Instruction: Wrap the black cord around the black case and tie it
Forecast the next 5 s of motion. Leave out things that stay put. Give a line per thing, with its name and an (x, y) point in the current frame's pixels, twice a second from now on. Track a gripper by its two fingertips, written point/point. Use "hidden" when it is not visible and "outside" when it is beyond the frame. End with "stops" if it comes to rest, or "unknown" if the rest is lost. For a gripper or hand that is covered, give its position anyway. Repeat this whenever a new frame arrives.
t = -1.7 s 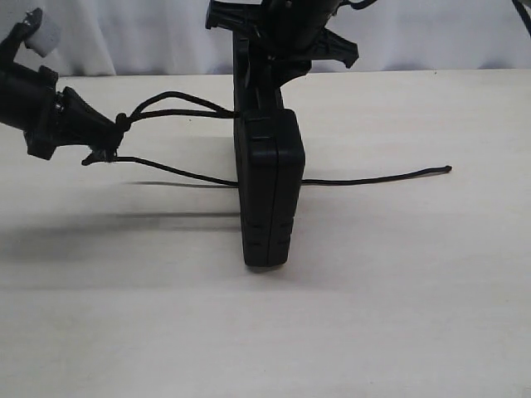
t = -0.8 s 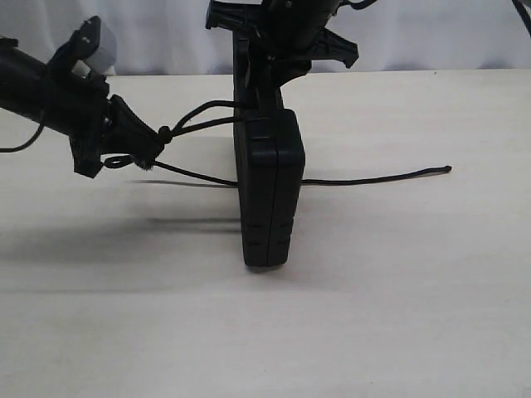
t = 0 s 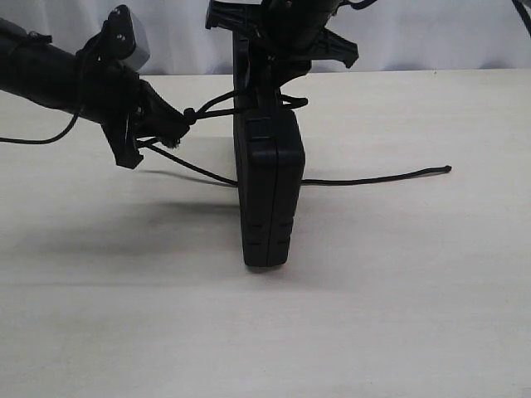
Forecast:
black cord: (255, 147) (262, 146) (268, 147) (268, 150) (267, 153) (267, 155) (267, 155) (268, 154) (269, 154) stops
robot's left gripper: (183, 127)/(184, 130) (208, 126)/(208, 128) (222, 107)/(222, 109) (239, 108)/(240, 111) (245, 90)/(252, 114) (234, 91)/(241, 126) (212, 113)/(213, 151) (211, 127)/(211, 139) (228, 107)/(228, 108) (230, 103)/(230, 104) (242, 102)/(243, 104)

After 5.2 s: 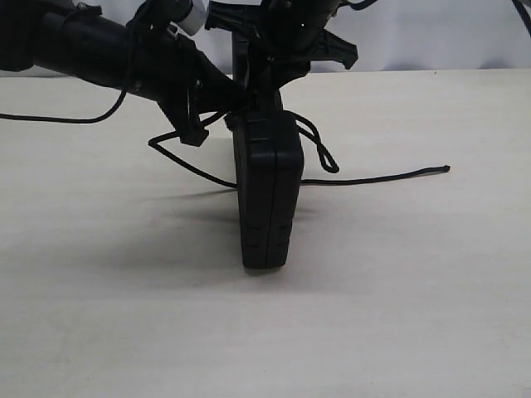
black cord: (273, 152) (273, 152) (275, 152) (277, 153) (279, 153) (281, 154) stops
robot's left gripper: (244, 98)/(245, 99) (247, 96)/(248, 99) (223, 95)/(232, 132) (209, 120)/(211, 131) (220, 116)/(221, 117) (234, 116)/(234, 117) (225, 104)/(233, 142) (219, 121)/(220, 123) (230, 111)/(231, 112) (217, 93)/(228, 128) (161, 76)/(170, 93)

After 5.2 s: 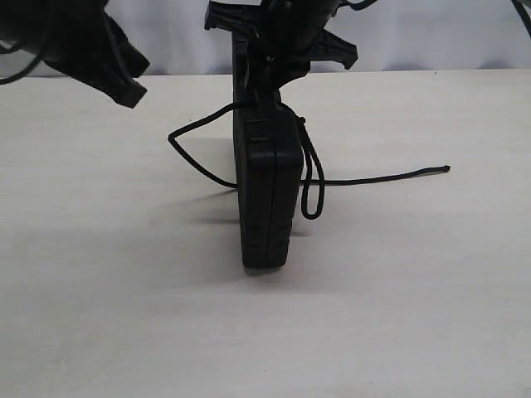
robot's left gripper: (139, 64)/(139, 64) outside outside outside outside outside outside outside outside outside outside

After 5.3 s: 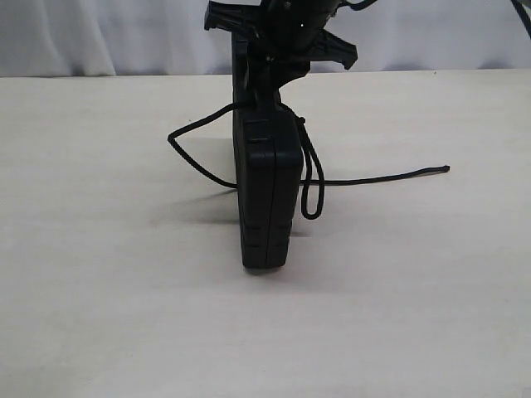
black case: (265, 171) (265, 171) (265, 171) (265, 171) (265, 171) (265, 171) (265, 171) (263, 168) (251, 170) (224, 185) (234, 208)
black cord: (282, 157) (282, 157) (282, 157) (282, 157) (282, 157) (282, 157) (282, 157) (280, 155) (270, 156) (255, 171) (266, 193)
robot's right gripper: (238, 87)/(258, 92) (238, 87)/(258, 92) (238, 87)/(258, 92) (238, 87)/(258, 92) (238, 87)/(258, 92) (238, 87)/(258, 92) (238, 87)/(258, 92) (236, 83)/(256, 88) (222, 87)/(242, 90) (148, 128)/(169, 125) (148, 201)/(161, 198)

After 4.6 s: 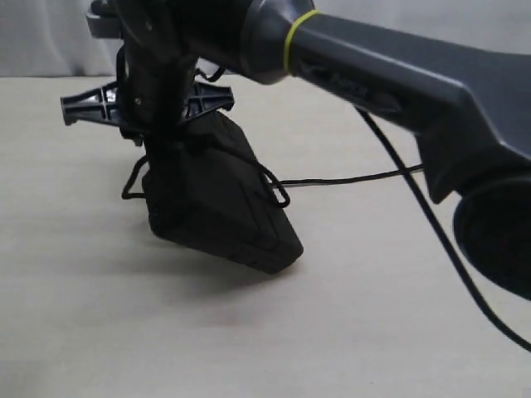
black case: (217, 190) (238, 212) (239, 218) stops
black cord: (251, 176) (270, 197) (274, 207) (274, 207) (273, 205) (272, 200) (270, 195) (275, 201) (280, 207) stops
robot's right gripper: (137, 148)/(156, 145) (147, 210)/(160, 208) (140, 202)/(178, 192) (157, 178)/(192, 153) (195, 241)/(219, 209) (225, 227)/(228, 222) (206, 169)/(209, 165) (217, 196)/(236, 163) (285, 147)/(305, 129) (430, 181)/(453, 178) (453, 171)/(474, 177)

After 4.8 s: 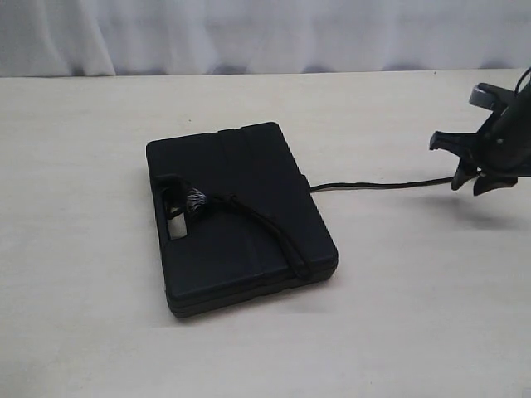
black case: (239, 218) (239, 218) (239, 218) (239, 218) (239, 218) (239, 218) (239, 218) (242, 218) (249, 216) (258, 214) (258, 214)
black cord: (280, 207) (280, 207) (280, 207) (277, 202) (267, 195) (259, 190) (258, 191) (262, 192) (268, 190) (274, 186) (274, 187)
robot's right gripper: (448, 184)/(470, 190) (467, 163)/(487, 172) (463, 173)/(481, 184) (407, 154)/(422, 164) (313, 163)/(330, 165) (320, 175)/(323, 175) (319, 175)/(322, 174) (334, 166)/(337, 165) (343, 158)/(346, 157) (345, 153)/(347, 152) (345, 153)/(348, 153)

